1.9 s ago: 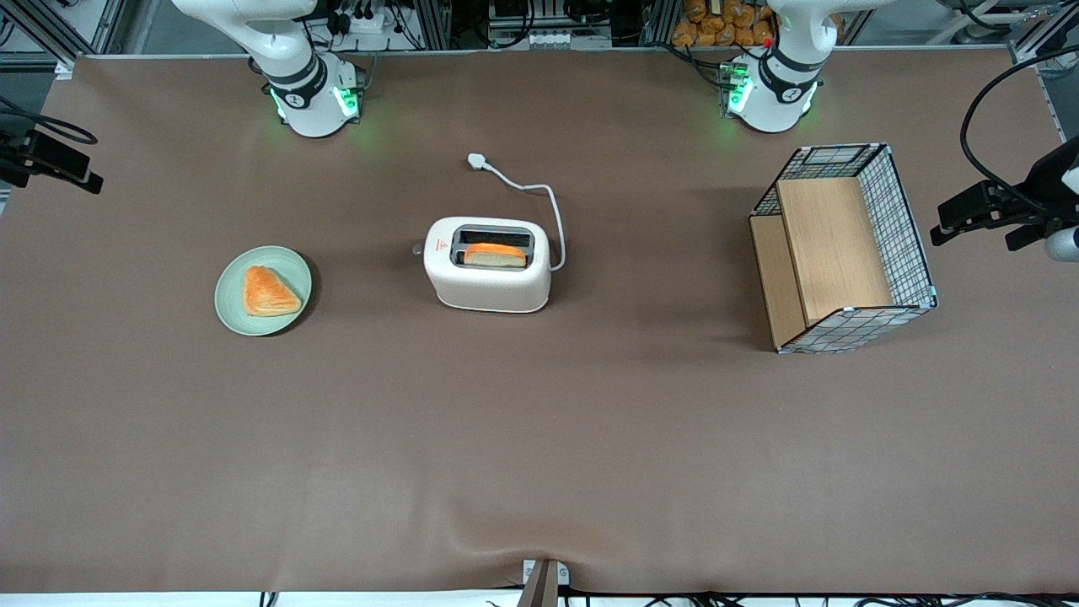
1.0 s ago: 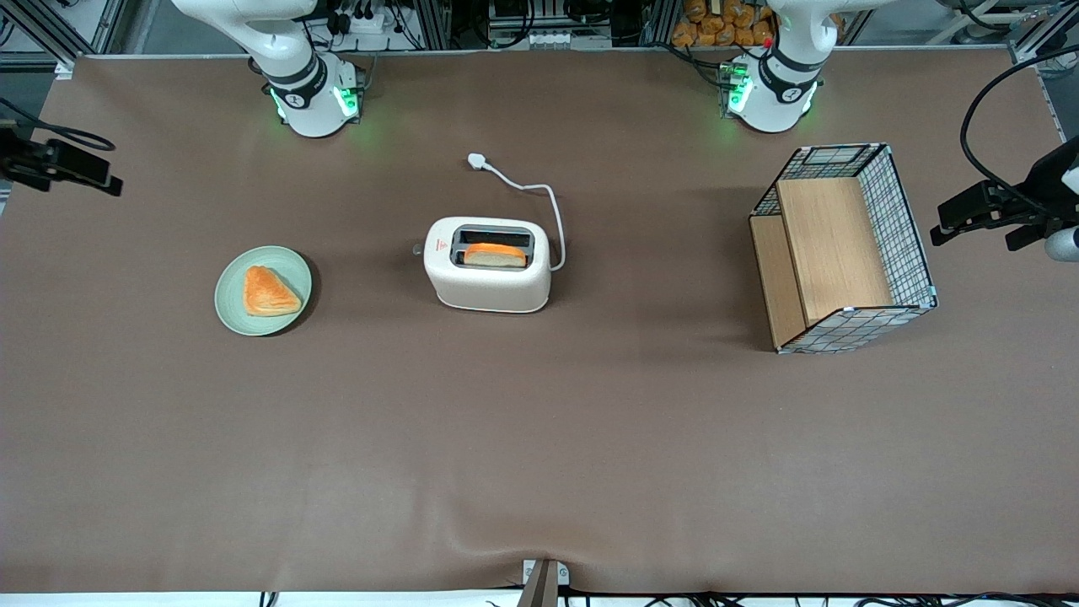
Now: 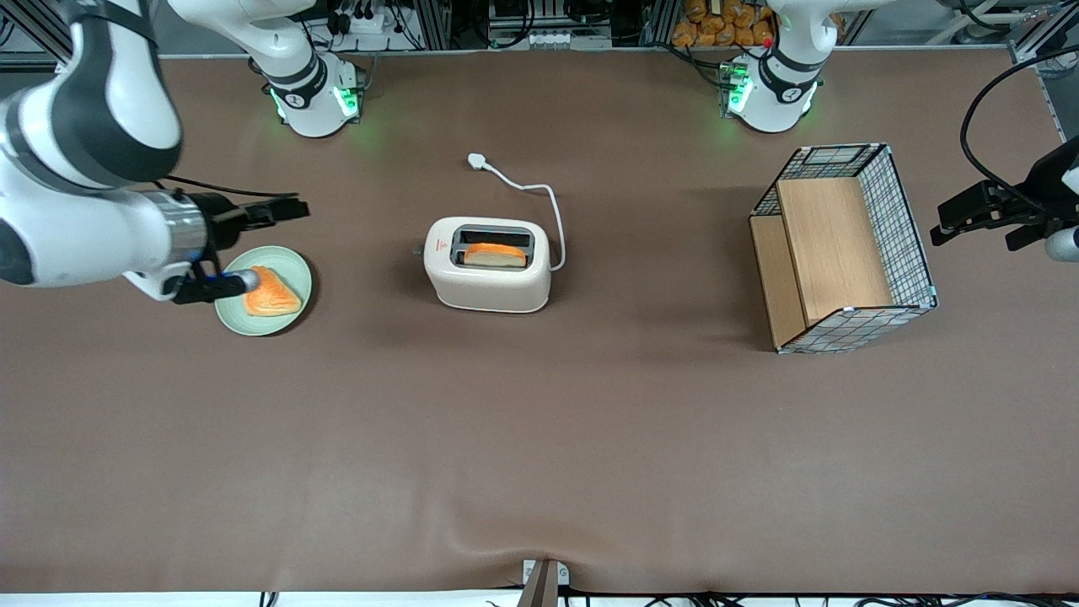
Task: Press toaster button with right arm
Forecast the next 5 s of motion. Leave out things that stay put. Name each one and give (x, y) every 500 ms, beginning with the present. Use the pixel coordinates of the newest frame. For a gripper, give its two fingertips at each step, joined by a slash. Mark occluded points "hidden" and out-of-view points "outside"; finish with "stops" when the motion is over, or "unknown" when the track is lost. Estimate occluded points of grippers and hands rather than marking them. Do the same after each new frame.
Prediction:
gripper: (258, 218)/(305, 207) (314, 227)/(353, 220) (349, 243)/(369, 241) (383, 244)/(384, 244) (393, 246)/(393, 246) (398, 246)/(399, 246) (405, 246)/(405, 246) (415, 248)/(415, 248) stops

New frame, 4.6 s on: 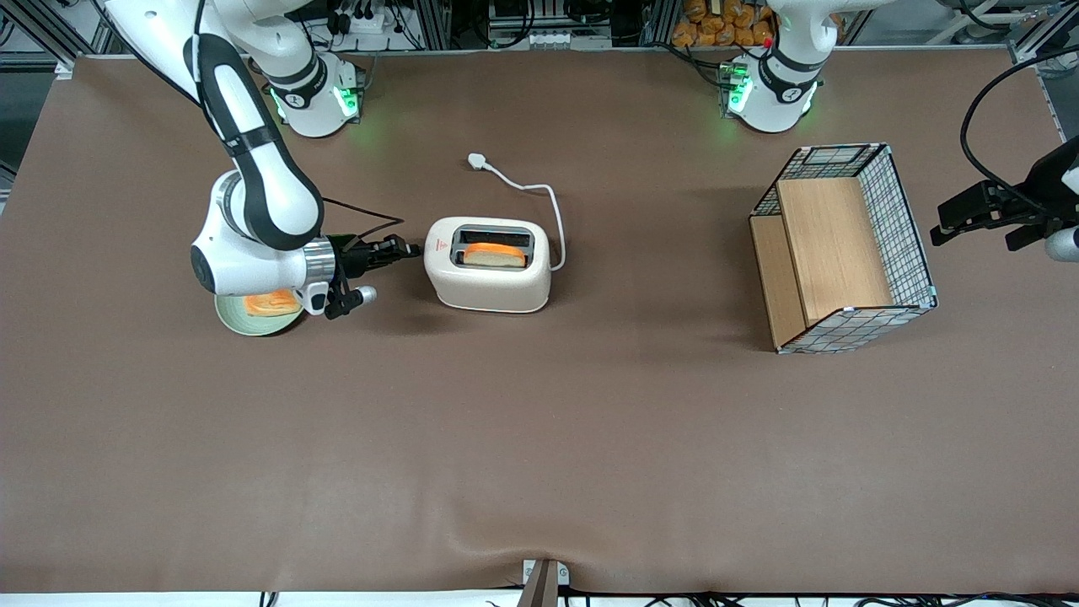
gripper: (419, 250)/(419, 249) (421, 254)/(421, 254) (424, 259)/(424, 259) (424, 260)/(425, 260) (424, 260)/(424, 260) (416, 270)/(416, 270) (377, 295)/(387, 284) (324, 323)/(348, 302) (235, 325)/(273, 305) (98, 278)/(155, 266) (66, 211)/(125, 213)

